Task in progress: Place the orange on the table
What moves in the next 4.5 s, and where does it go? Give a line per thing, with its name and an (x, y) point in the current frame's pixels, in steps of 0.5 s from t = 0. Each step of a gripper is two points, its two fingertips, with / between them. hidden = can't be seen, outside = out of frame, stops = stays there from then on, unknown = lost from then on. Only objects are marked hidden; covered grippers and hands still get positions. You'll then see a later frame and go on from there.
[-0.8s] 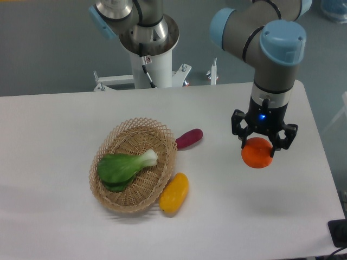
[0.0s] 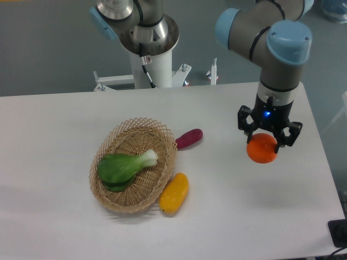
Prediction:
orange: (262, 148) (268, 142) (259, 156) (252, 168) (251, 171) stops
gripper: (273, 150)/(252, 142) (276, 143)/(258, 133) (272, 164)/(254, 157) (260, 169)/(242, 163) (265, 171)/(240, 163) (276, 170)/(246, 161) (283, 165)/(252, 157) (289, 163)/(257, 155) (308, 147)/(271, 136) (323, 115)/(287, 101)

